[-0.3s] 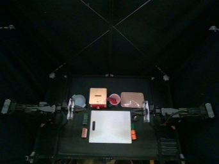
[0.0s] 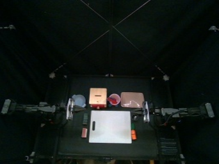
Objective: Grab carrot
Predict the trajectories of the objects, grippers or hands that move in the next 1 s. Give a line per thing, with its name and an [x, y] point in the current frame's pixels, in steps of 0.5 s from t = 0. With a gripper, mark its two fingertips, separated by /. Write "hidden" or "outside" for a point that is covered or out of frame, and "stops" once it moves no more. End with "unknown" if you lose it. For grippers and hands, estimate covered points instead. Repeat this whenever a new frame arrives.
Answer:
right gripper: [132, 112]/[132, 112] [133, 122]/[133, 121] [134, 128]/[132, 123]

